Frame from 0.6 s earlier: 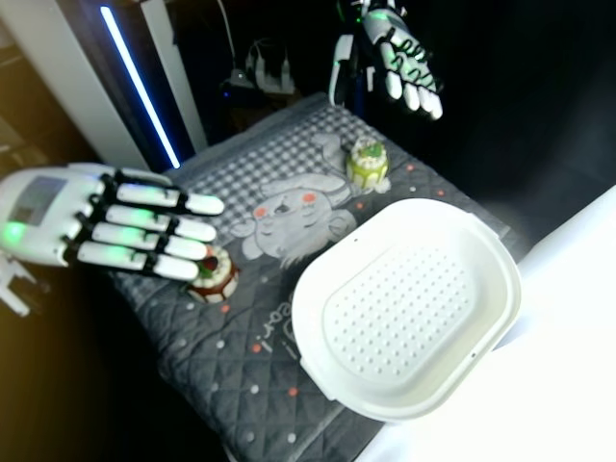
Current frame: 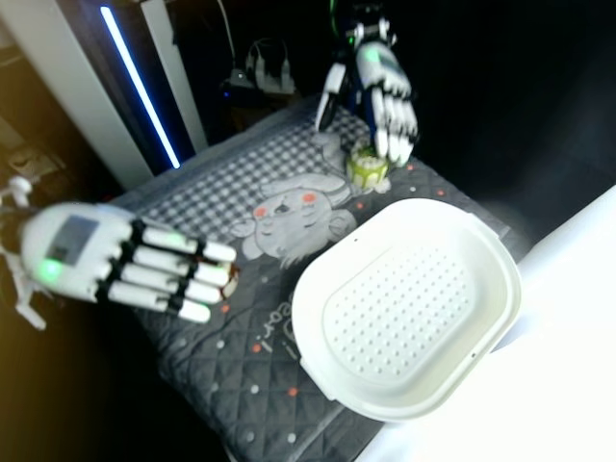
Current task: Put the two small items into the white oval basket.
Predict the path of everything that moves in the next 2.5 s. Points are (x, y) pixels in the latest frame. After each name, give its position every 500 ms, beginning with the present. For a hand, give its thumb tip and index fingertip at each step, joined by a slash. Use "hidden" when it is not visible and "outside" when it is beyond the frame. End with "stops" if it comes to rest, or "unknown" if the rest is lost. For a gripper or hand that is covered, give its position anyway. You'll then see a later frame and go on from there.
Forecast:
green toy cake: (367, 164) (367, 164) (367, 142) (417, 122) (411, 180) (405, 237)
brown toy cake with red topping: (212, 274) (212, 270) (211, 256) (262, 247) hidden hidden
left robot hand: (173, 236)/(235, 255) (186, 261)/(243, 291) (188, 246)/(237, 272) (238, 233)/(298, 269) (271, 237)/(337, 263) (304, 241)/(375, 257)
right robot hand: (319, 130)/(382, 156) (341, 163)/(373, 192) (343, 159)/(376, 164) (391, 146)/(423, 150) (383, 159)/(451, 176) (376, 172)/(478, 202)

